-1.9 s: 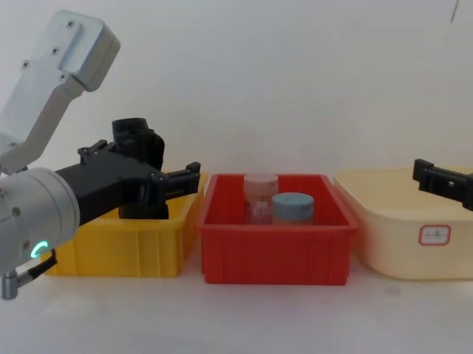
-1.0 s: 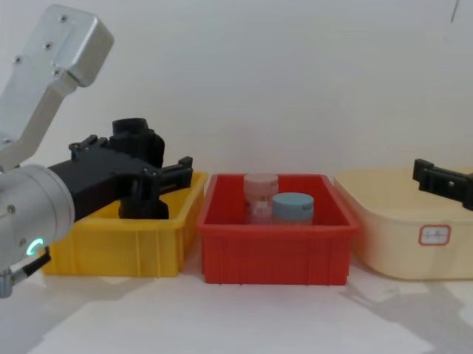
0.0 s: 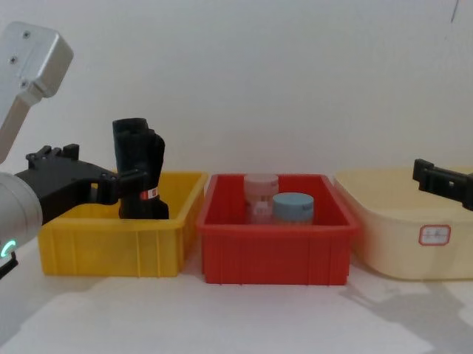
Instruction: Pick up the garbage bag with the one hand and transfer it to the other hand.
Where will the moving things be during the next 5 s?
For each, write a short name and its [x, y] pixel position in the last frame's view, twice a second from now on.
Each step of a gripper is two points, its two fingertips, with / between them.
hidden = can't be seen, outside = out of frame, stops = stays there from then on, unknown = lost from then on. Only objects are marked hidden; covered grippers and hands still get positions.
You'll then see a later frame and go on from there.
black garbage bag roll: [143, 195] [143, 195] [143, 195] [144, 195] [157, 178] [184, 136] [212, 94] [271, 79] [343, 90] [388, 104] [404, 110]
robot's left gripper: [80, 147]/[143, 167] [90, 148]/[151, 165] [114, 150]/[172, 164] [121, 152]/[173, 162] [140, 154]/[167, 158] [148, 108]/[170, 112] [190, 47]/[211, 50] [262, 27]/[282, 30] [349, 44]/[370, 45] [394, 58]/[415, 59] [407, 63]/[429, 64]
robot's right gripper: [415, 172]/outside [415, 172]/outside [415, 172]/outside [415, 172]/outside [415, 172]/outside [415, 172]/outside [415, 172]/outside [415, 172]/outside [415, 172]/outside [415, 172]/outside [404, 169]/[471, 155]

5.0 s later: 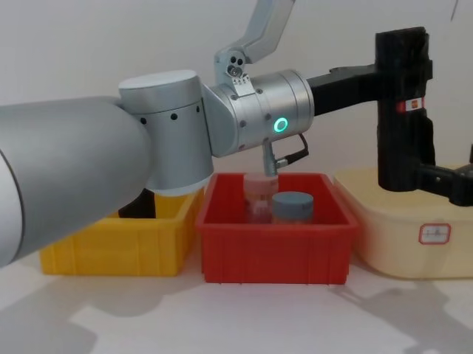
robot's left gripper: [407, 63]/[429, 64] [411, 64]/[433, 65] [412, 65]/[434, 66] [412, 65]/[434, 66] [412, 65]/[434, 66] [409, 64]/[439, 66] [397, 64]/[454, 67] [395, 64]/[455, 67] [388, 64]/[447, 68] [345, 66]/[403, 72] [280, 70]/[338, 79]
robot's right gripper: [404, 169]/[471, 155] [384, 155]/[448, 140] [377, 147]/[439, 133] [362, 148]/[421, 134] [366, 153]/[404, 145] [371, 150]/[403, 144] [399, 140]/[432, 137] outside outside outside [411, 65]/[469, 42]

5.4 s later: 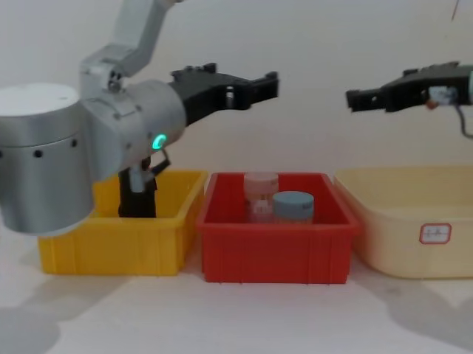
robot's left gripper: [217, 65]/[275, 76] [122, 44]/[186, 57] [25, 15]/[97, 31] outside/[59, 17] outside/[47, 13] outside/[44, 11] stops
robot's right gripper: [348, 102]/[401, 81] [311, 140]/[363, 121] [293, 170]/[344, 151] [266, 198]/[315, 178] [254, 209]/[303, 190] [261, 189]/[310, 173] [257, 191]/[306, 175] [259, 195]/[307, 180] [262, 200]/[310, 185] [263, 209]/[311, 194] [274, 212]/[305, 202]

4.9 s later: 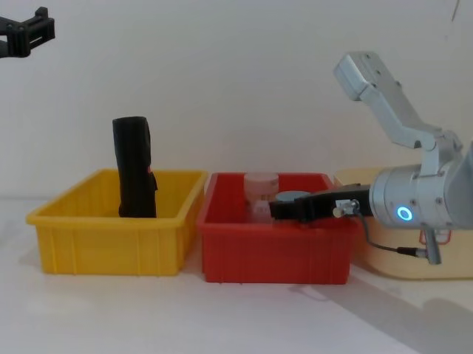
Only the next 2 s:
jar with blue lid: [294, 228] [299, 200] [336, 126] [402, 131] [437, 199]
robot's right gripper: [271, 212]/[306, 202] [276, 189]/[308, 180] [309, 113]/[343, 105] [376, 108]/[411, 100] [403, 147]/[454, 133]

